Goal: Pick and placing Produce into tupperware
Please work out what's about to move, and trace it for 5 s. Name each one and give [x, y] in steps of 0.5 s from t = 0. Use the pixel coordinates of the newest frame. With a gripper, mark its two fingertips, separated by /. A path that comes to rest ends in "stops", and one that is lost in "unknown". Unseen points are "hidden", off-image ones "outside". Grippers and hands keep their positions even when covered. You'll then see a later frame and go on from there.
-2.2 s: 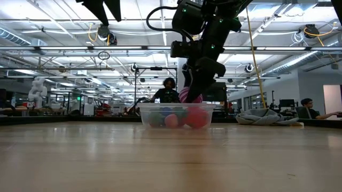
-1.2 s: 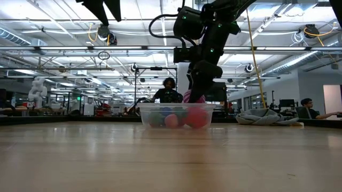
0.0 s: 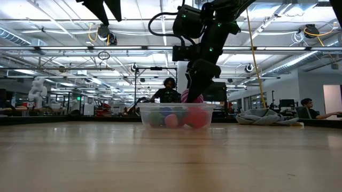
purple striped toy onion: [192, 99] [192, 99] [193, 100] [192, 102] [191, 102] [192, 102] [192, 102] [191, 104] [191, 109] stops
robot's right gripper: [190, 102]/[188, 99] [190, 101]/[188, 99] [189, 101]/[188, 99] [190, 105]/[188, 103] [189, 105]/[188, 102] [189, 105]/[188, 102] [190, 105]/[187, 102] [190, 105]/[187, 102] [189, 101]/[186, 98] [192, 65]/[188, 67] [215, 12]/[213, 28]

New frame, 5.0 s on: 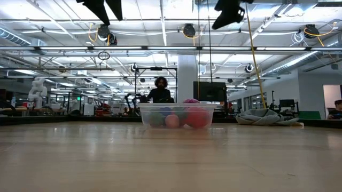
robot's left gripper: [109, 26]/[121, 21] [115, 4]/outside outside outside outside [62, 18]/[64, 4] [63, 16]/outside [63, 25]/[63, 19] [60, 27]/[60, 27] [54, 18]/[54, 18] [29, 12]/[29, 12]
robot's right gripper: [215, 12]/[213, 28] outside/[212, 8] outside outside outside outside outside outside outside outside outside

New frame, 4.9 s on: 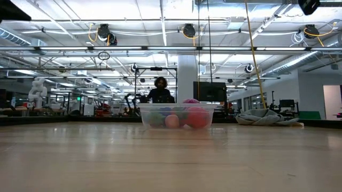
robot's left gripper: [33, 20]/[33, 20] [34, 9]/[34, 8] [65, 24]/[65, 24] [69, 19]/[69, 19] [77, 35]/[76, 34] [68, 36]/[67, 35] [71, 32]/[70, 31] stops
robot's right gripper: outside outside [270, 21]/[269, 21] [280, 18]/[280, 18] [277, 36]/[276, 36] [281, 43]/[280, 43] [282, 49]/[281, 49] stops

